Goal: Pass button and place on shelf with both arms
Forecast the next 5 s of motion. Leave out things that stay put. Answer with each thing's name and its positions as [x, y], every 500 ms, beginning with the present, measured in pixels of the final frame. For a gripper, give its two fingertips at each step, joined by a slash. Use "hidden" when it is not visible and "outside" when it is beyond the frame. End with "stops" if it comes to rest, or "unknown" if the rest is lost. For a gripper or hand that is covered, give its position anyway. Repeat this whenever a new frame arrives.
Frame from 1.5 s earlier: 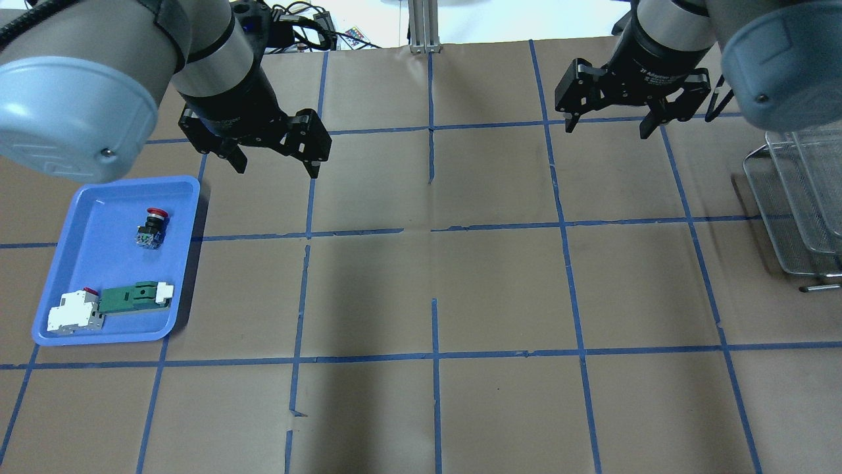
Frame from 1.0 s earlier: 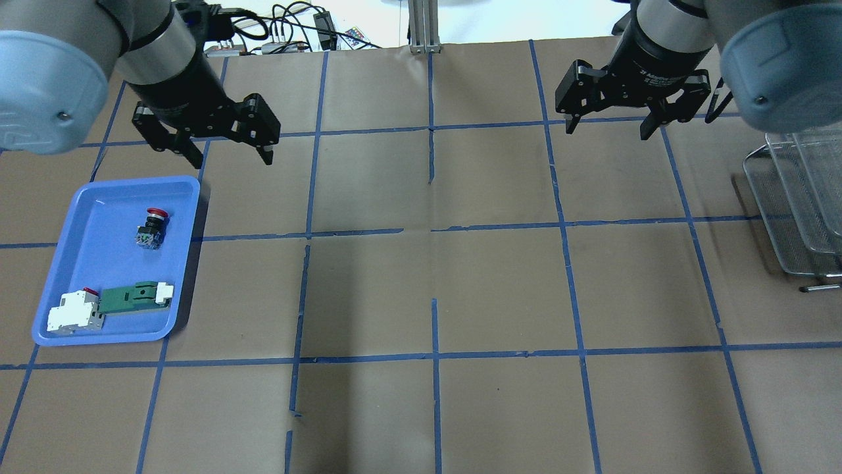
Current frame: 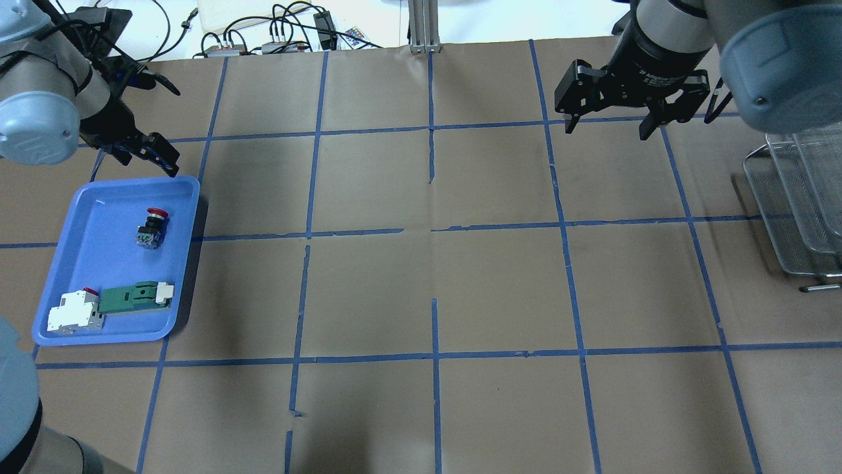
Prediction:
red push button: [153, 228] [153, 228] [153, 228] [154, 226] [152, 213] [172, 192] [234, 172] [332, 162] [407, 161] [462, 160] [492, 157]
robot's left gripper: [130, 163]/[173, 173] [126, 205]/[163, 217] [134, 233]/[170, 244] [141, 238]/[166, 245] [138, 227]/[154, 234] [154, 198]/[163, 212] [219, 168]/[219, 186] [321, 158]/[316, 178] [406, 155]/[400, 177] [457, 159]/[453, 182] [480, 158]/[475, 182]
robot's right gripper: [572, 127]/[641, 133] [572, 127]/[641, 133] [572, 126]/[640, 132] [572, 126]/[641, 132] [572, 127]/[641, 131] [573, 114]/[641, 118] [558, 108]/[627, 111] [563, 106]/[628, 93] [581, 128]/[622, 83] [573, 149]/[586, 91] [553, 155]/[558, 96]

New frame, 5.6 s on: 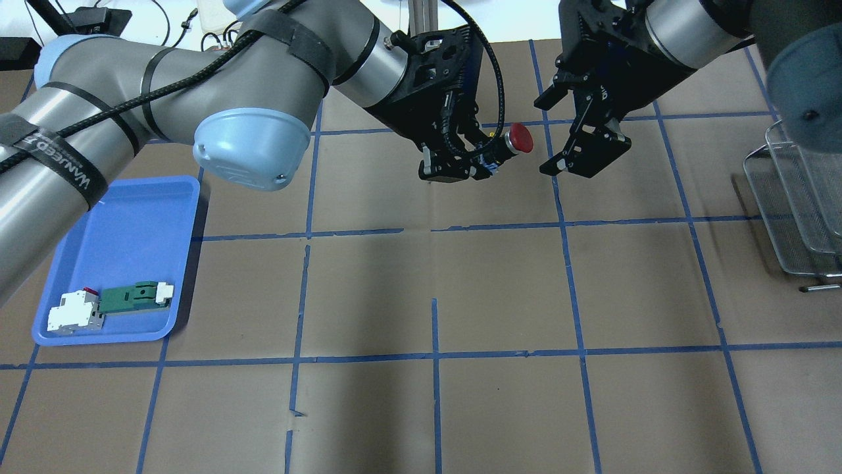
red push button: [503, 147] [507, 147] [510, 146] [512, 145] [515, 145] [519, 144] [582, 141] [703, 135] [827, 148] hidden hidden
robot's left gripper: [489, 151]/[486, 176] [492, 151]/[489, 177] [495, 150]/[492, 176] [498, 150]/[494, 176] [499, 150]/[496, 176] [488, 126]/[481, 185] [426, 123]/[438, 176] [340, 130]/[380, 167] [290, 146]/[348, 167] [271, 151]/[335, 155] [266, 155]/[332, 153]
robot's right gripper: [543, 169]/[541, 108] [536, 173]/[531, 111] [525, 176]/[522, 114] [522, 174]/[520, 118] [517, 162]/[516, 135] [519, 158]/[519, 134] [566, 159]/[566, 135] [704, 145]/[708, 123] outside outside outside

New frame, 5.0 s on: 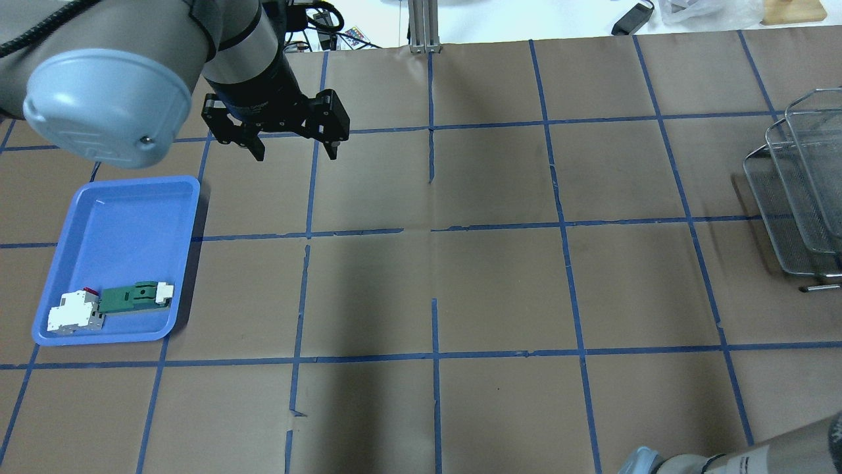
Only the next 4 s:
robot's left gripper: [266, 155]/[332, 153] [257, 153]/[326, 151] [255, 155]/[324, 153] [254, 154]/[323, 152] [245, 150]/[314, 148] [233, 145]/[301, 145] stops
robot's right gripper: outside outside outside outside outside [784, 141]/[836, 105] [617, 144]/[686, 125] [585, 154]/[660, 153] [588, 156]/[664, 157]

